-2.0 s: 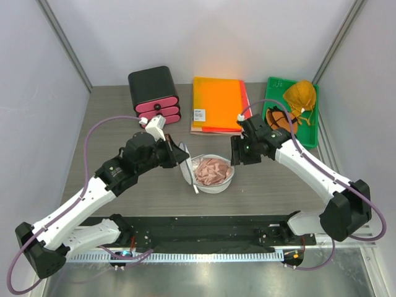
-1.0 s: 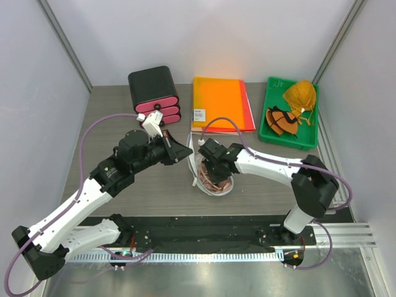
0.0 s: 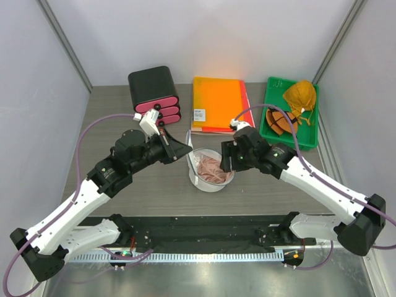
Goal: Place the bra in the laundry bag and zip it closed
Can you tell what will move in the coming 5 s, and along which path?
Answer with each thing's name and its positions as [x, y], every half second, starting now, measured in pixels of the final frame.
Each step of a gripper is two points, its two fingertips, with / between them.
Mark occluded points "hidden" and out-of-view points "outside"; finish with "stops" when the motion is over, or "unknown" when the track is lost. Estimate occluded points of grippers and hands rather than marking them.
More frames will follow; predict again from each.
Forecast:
white mesh laundry bag: [209, 168] [209, 168] [209, 169] [209, 178] [212, 180] [215, 182] [218, 183] [215, 183] [214, 182] [212, 180] [212, 177]
pink bra: [213, 170] [212, 171] [212, 172] [211, 181] hidden hidden hidden hidden hidden hidden hidden
robot's left gripper: [191, 147]/[191, 147] [191, 148]/[191, 148] [191, 148]/[192, 148] [210, 162]/[210, 162] [210, 175]/[230, 186] [179, 173]/[200, 175] [195, 181]/[209, 183] [217, 212]/[230, 223] [216, 199]/[229, 207] [204, 194]/[219, 200] [197, 190]/[213, 194]
robot's right gripper: [221, 166]/[236, 164] [231, 173]/[238, 173] [232, 178]/[232, 178] [227, 171]/[227, 171] [234, 170]/[235, 170] [223, 153]/[233, 154] [234, 172]/[249, 173] [230, 193]/[240, 198] [229, 188]/[230, 190] [228, 181]/[228, 182] [226, 175]/[227, 175]

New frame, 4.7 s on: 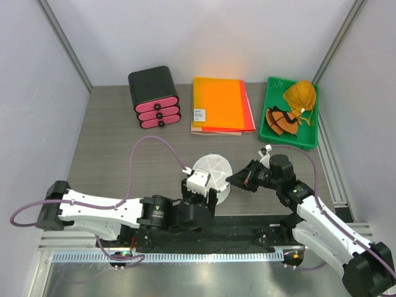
white mesh laundry bag: [212, 178] [212, 176] [212, 174] [213, 174] [214, 173] [214, 174] [213, 175] [215, 166] [219, 154] [222, 154] [225, 156]
robot's left gripper: [201, 192]/[217, 198] [199, 191]/[216, 196] [216, 186]/[230, 189] [210, 184]/[220, 186] [211, 183]/[217, 184] [211, 184]/[212, 184] [207, 185]/[208, 185] [206, 185]/[207, 185] [190, 200]/[190, 201] [195, 169]/[208, 172] [209, 161]/[221, 162]
robot's right gripper: [227, 180]/[228, 180] [226, 175]/[227, 175] [227, 173]/[227, 173] [227, 173]/[227, 173] [228, 172]/[228, 173] [227, 174]/[227, 174] [223, 170]/[223, 170] [221, 167]/[221, 167] [229, 139]/[229, 139] [231, 146]/[232, 146] [230, 149]/[231, 149]

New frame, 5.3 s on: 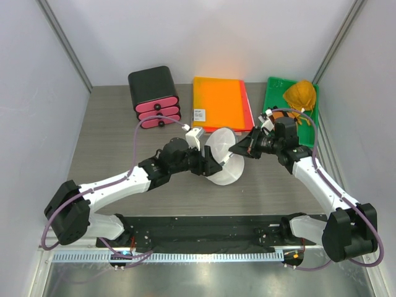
white mesh laundry bag: [225, 157] [225, 157] [224, 157] [220, 160] [213, 165] [211, 167] [210, 164] [211, 160] [210, 164] [213, 166] [217, 166]
robot's left gripper: [211, 164]/[221, 167] [217, 167]/[222, 169] [221, 166]/[221, 166] [217, 169]/[217, 169] [221, 173]/[221, 173] [222, 174]/[222, 174] [218, 175]/[218, 175] [193, 182]/[193, 182] [196, 174]/[203, 175] [210, 163]/[222, 168] [211, 162]/[222, 166]
robot's right gripper: [230, 150]/[230, 150] [230, 150]/[230, 151] [229, 150]/[230, 151] [223, 151]/[223, 151] [229, 149]/[241, 153] [220, 162]/[229, 169] [217, 163]/[217, 163] [220, 150]/[220, 151] [219, 153]/[219, 154] [221, 156]/[221, 156] [223, 155]/[223, 156]

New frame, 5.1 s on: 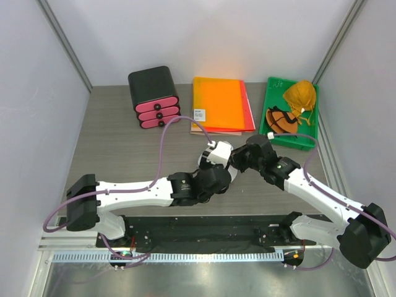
white mesh laundry bag: [217, 166] [218, 168] [216, 168] [212, 173] [211, 176] [210, 179] [210, 180] [209, 181] [210, 181] [213, 180] [215, 179]
robot's left gripper: [211, 162]/[222, 166] [217, 163]/[219, 164] [214, 168]/[215, 168] [211, 172]/[211, 173] [209, 173]/[210, 173] [210, 179]/[211, 180] [213, 181]/[214, 181] [216, 180]/[217, 181] [208, 174]/[218, 182] [218, 173]/[223, 175] [219, 174]/[227, 177]
robot's right gripper: [223, 156]/[223, 156] [223, 156]/[223, 157] [219, 157]/[220, 157] [212, 160]/[212, 160] [208, 158]/[211, 160] [223, 154]/[233, 162] [214, 167]/[223, 177] [213, 173]/[214, 173] [214, 172]/[214, 173] [217, 171]/[218, 172] [219, 168]/[220, 169]

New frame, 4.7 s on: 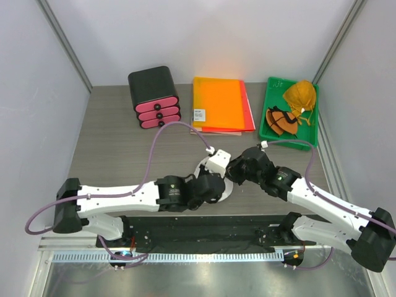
white mesh laundry bag: [213, 179] [215, 178] [216, 178] [216, 178] [215, 177] [215, 170] [219, 151] [220, 162] [220, 166] stops
robot's left gripper: [217, 177]/[221, 180] [217, 173]/[226, 175] [217, 172]/[223, 173] [218, 173]/[221, 174] [216, 177]/[217, 177] [214, 177]/[215, 177] [209, 191]/[209, 191] [209, 163]/[217, 166] [215, 161]/[222, 163] [220, 162]/[226, 164] [218, 161]/[220, 162]
robot's right gripper: [218, 169]/[219, 170] [220, 167]/[220, 168] [220, 167]/[220, 168] [220, 167]/[220, 168] [219, 168]/[220, 169] [213, 165]/[214, 166] [219, 136]/[220, 137] [217, 153]/[217, 154] [224, 151]/[224, 152] stops

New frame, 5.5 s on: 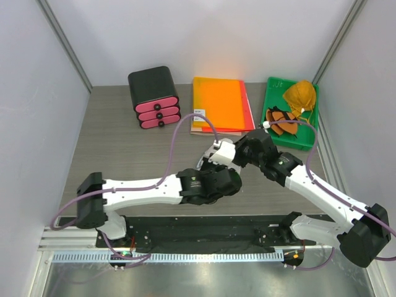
white mesh laundry bag: [219, 166] [217, 166] [216, 166] [219, 164] [220, 163] [220, 163] [218, 161] [213, 162] [210, 172] [210, 173] [213, 170]
robot's left gripper: [210, 163]/[210, 163] [200, 166]/[205, 168] [216, 156]/[228, 159] [215, 160]/[224, 162] [215, 158]/[220, 158] [216, 156]/[219, 157] [209, 161]/[210, 161] [203, 168]/[203, 169] [218, 172]/[218, 172] stops
robot's right gripper: [221, 151]/[222, 152] [220, 149]/[221, 150] [220, 150]/[221, 151] [222, 149]/[223, 150] [222, 149]/[223, 150] [222, 149]/[222, 150] [220, 149]/[221, 150] [210, 142]/[213, 144] [223, 148]/[232, 154] [222, 162]/[226, 168] [223, 162]/[223, 163]

